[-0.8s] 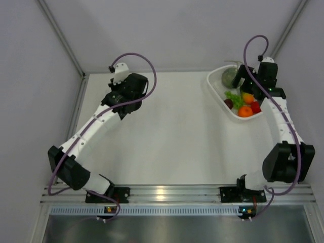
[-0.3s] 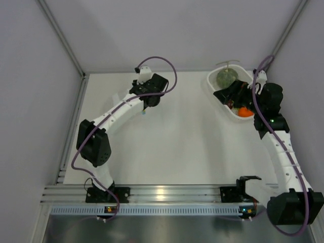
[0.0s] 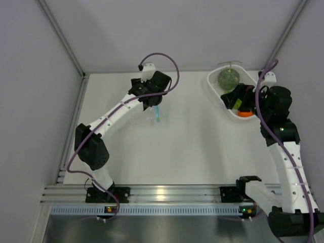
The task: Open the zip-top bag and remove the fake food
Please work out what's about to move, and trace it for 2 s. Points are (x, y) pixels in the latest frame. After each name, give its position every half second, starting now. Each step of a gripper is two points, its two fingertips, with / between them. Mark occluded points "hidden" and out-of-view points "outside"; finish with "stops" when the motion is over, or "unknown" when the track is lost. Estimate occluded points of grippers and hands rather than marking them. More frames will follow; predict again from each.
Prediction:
clear zip-top bag with blue seal: (141, 107) (143, 112) (144, 115) stops
robot's left gripper: (136, 94)/(150, 92) (107, 103)/(128, 96) (83, 124)/(104, 119) (88, 127)/(108, 122) (89, 128)/(109, 122)
robot's right gripper: (222, 96)/(239, 96) (227, 100)/(249, 100) (234, 116)/(256, 116) (233, 118)/(255, 119) (232, 117)/(254, 118)

